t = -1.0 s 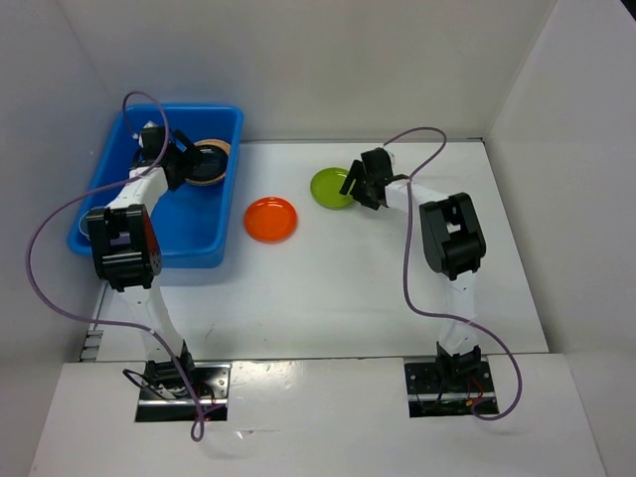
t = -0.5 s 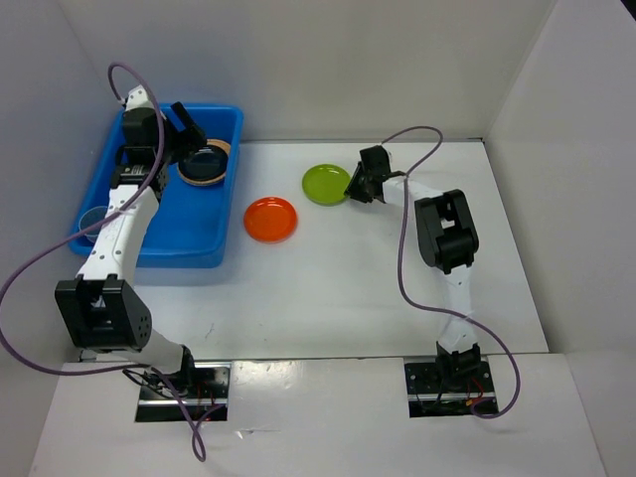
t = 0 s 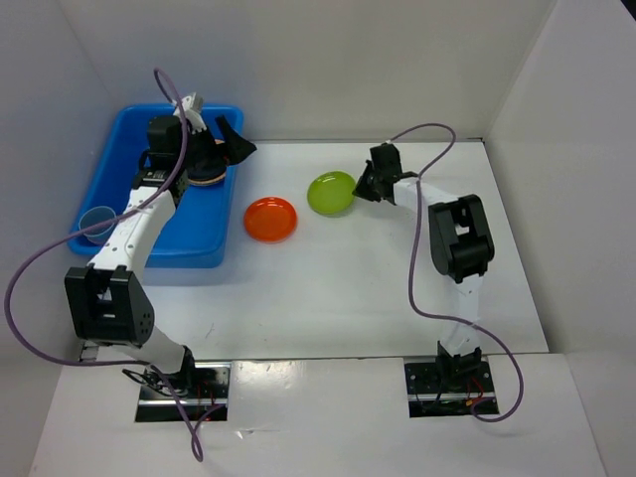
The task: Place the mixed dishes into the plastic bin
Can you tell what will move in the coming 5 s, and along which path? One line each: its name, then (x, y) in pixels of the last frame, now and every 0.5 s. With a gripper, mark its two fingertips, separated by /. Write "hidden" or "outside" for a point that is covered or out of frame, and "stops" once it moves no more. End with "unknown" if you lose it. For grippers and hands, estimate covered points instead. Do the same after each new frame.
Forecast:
green plate: (332, 193) (324, 158) (314, 164) (303, 164) (199, 121) (189, 145) (203, 159) stops
orange plate: (270, 220) (270, 220) (270, 220) (270, 220) (270, 220) (270, 220) (270, 220) (270, 220) (270, 220) (271, 221) (294, 189)
robot's left gripper: (230, 153)/(254, 146) (278, 173)/(291, 168) (294, 169)/(302, 166) (299, 170)/(300, 170) (179, 121)/(180, 121) (190, 161)/(190, 160) (199, 172)/(205, 156) (183, 172)/(199, 150) (149, 134)/(175, 115) (164, 143)/(190, 128) (237, 150)/(252, 148)
robot's right gripper: (355, 192)/(355, 192) (351, 156)/(351, 156) (342, 162)/(342, 162) (337, 165)/(340, 165) (315, 174)/(339, 177) (295, 217)/(317, 217) (284, 222)/(306, 221) (283, 222)/(304, 221) (285, 221)/(298, 221) (294, 215)/(294, 215) (321, 178)/(321, 178)

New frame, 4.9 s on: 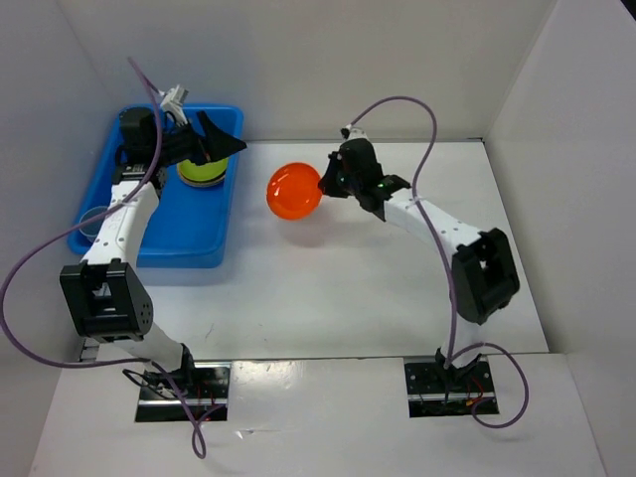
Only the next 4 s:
orange plate: (294, 191) (293, 179) (292, 179) (239, 146) (183, 132) (200, 158) stops
robot's left gripper: (228, 147)/(244, 144) (265, 166)/(276, 165) (284, 176)/(284, 176) (213, 137)/(214, 136) (177, 142)/(177, 141) (193, 168)/(196, 162) (181, 174)/(198, 153) (161, 154)/(193, 141) (160, 172)/(199, 172)
robot's right gripper: (320, 185)/(320, 185) (322, 169)/(322, 169) (322, 172)/(322, 172) (324, 180)/(356, 183) (329, 197)/(359, 203) (325, 202)/(355, 207) (323, 199)/(354, 205) (341, 182)/(372, 190) (376, 195)/(407, 205)

